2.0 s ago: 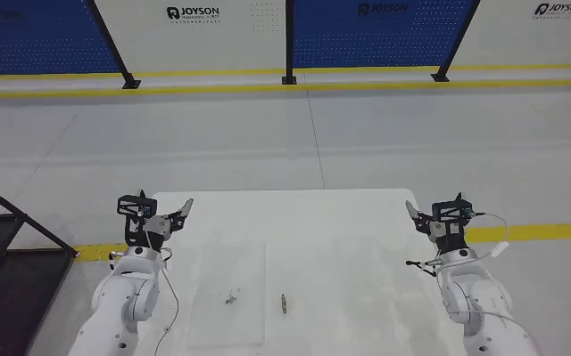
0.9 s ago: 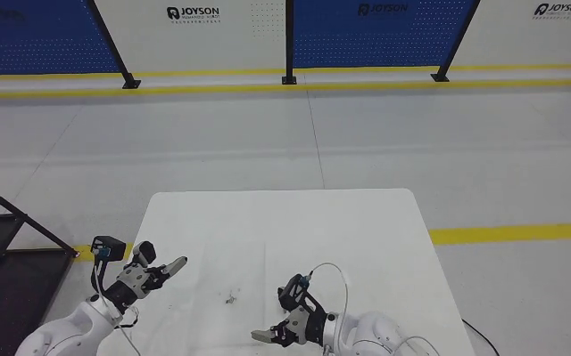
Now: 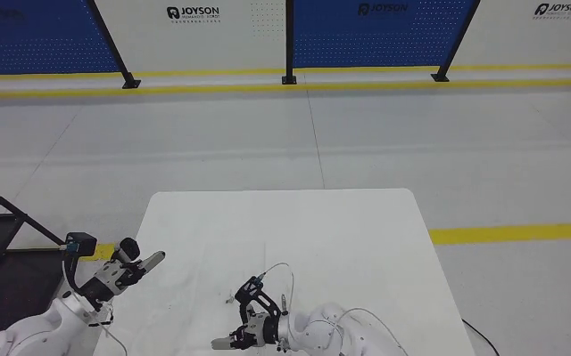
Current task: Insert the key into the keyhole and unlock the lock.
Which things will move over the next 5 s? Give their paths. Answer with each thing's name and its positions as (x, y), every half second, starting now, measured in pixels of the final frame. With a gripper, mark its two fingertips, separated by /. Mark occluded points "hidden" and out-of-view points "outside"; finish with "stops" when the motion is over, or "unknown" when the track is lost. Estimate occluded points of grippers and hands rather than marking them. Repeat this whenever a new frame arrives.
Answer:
small silver key: (230, 300) (230, 300) (230, 300) (230, 300) hidden hidden hidden hidden (232, 282) stops
robot's left gripper: (133, 243)/(164, 256) (137, 244)/(168, 258) (176, 265)/(213, 295) (202, 286)/(242, 319) (214, 294)/(239, 309) (226, 293)/(241, 302) (232, 295)/(233, 295) (235, 283)/(235, 284) (232, 277)/(233, 278) stops
robot's right gripper: (210, 349)/(241, 315) (202, 327)/(239, 300) (242, 302)/(275, 278) (292, 289)/(318, 272) (291, 290)/(317, 272) (291, 290)/(317, 272) (291, 290)/(317, 272) (291, 290)/(317, 272) (278, 298)/(313, 273) (265, 323)/(310, 293) (262, 319)/(287, 302)

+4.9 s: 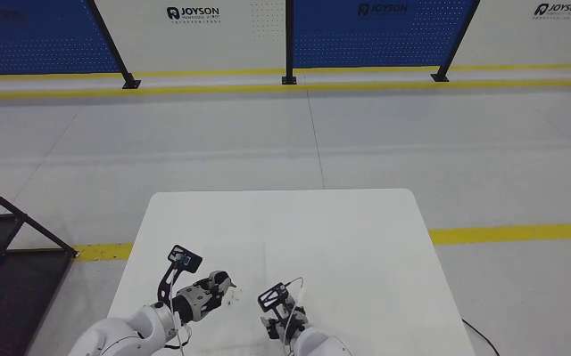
small silver key: (230, 284) (230, 284) (232, 282) (236, 276) (240, 270) (249, 267) (254, 271) (267, 270) (269, 269) (272, 268) (274, 268)
robot's left gripper: (231, 279)/(231, 280) (231, 279)/(231, 280) (231, 279)/(231, 280) (240, 268)/(240, 269) (238, 262)/(238, 262) (244, 261)/(245, 261) (250, 266)/(250, 266) (262, 264)/(262, 265) (265, 265)/(265, 265) (266, 262)/(266, 262) (270, 262)/(270, 262)
robot's right gripper: (258, 323)/(291, 300) (273, 306)/(287, 298) (275, 291)/(276, 291) (281, 272)/(281, 271) (281, 272)/(281, 271) (285, 266)/(285, 266) (290, 267)/(290, 267) stops

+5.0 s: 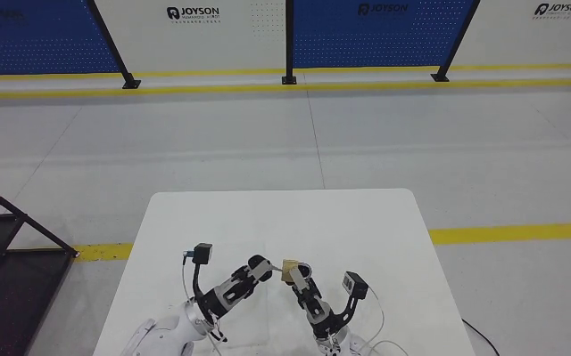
small silver key: (274, 268) (275, 266) (270, 261) (271, 259) (276, 261) (282, 262) stops
brass padlock: (294, 271) (296, 268) (298, 268) (304, 263) (304, 262) (304, 263) (302, 263) stops
robot's right gripper: (290, 267)/(290, 267) (292, 264)/(292, 264) (295, 264)/(295, 263) (301, 258)/(301, 258) (301, 256)/(301, 256) (302, 258)/(302, 258) (301, 259)/(301, 258) (296, 260)/(296, 259) stops

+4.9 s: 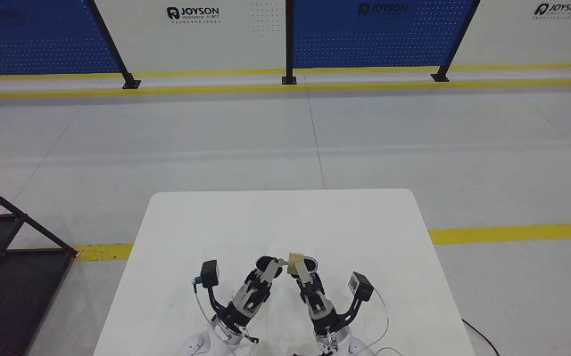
small silver key: (286, 263) (287, 265) (288, 268) (288, 270) (284, 276) (281, 282) (283, 285) (282, 288) (279, 289) stops
brass padlock: (299, 263) (298, 265) (298, 267) (299, 268) (296, 274) (293, 279) (295, 281) (294, 283) (291, 284) stops
robot's left gripper: (275, 258)/(277, 262) (277, 260)/(278, 260) (281, 266)/(281, 266) (283, 268)/(283, 269) (269, 262)/(278, 282) (249, 276)/(245, 302) (253, 277)/(250, 302) (264, 288)/(255, 301) (270, 290)/(265, 299) (274, 288)/(273, 292) (274, 287)/(274, 288)
robot's right gripper: (297, 260)/(297, 259) (294, 261)/(294, 260) (293, 263)/(293, 262) (294, 265)/(294, 265) (294, 267)/(294, 266) (289, 277)/(289, 277) (289, 276)/(289, 275) (291, 282)/(291, 282) (286, 282)/(286, 282) stops

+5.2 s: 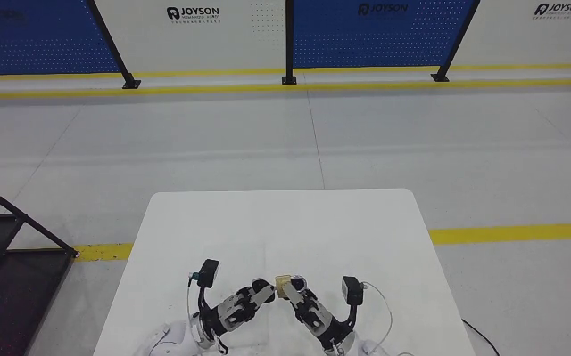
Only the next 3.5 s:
small silver key: (277, 287) (278, 286) (279, 285) (280, 283) (282, 281) (270, 286) (249, 297) (236, 303)
brass padlock: (288, 286) (289, 285) (290, 285) (292, 283) (294, 281) (281, 287) (257, 298) (244, 304)
robot's left gripper: (273, 286)/(273, 287) (273, 283)/(273, 283) (273, 283)/(273, 284) (273, 285)/(273, 285) (265, 276)/(278, 301) (216, 274)/(221, 309) (194, 272)/(196, 300) (194, 272)/(196, 300)
robot's right gripper: (283, 283)/(283, 282) (283, 283)/(283, 283) (284, 282)/(284, 281) (285, 282)/(285, 281) (292, 278)/(292, 277) (254, 293)/(254, 293) (227, 313)/(231, 311) (219, 319)/(256, 296)

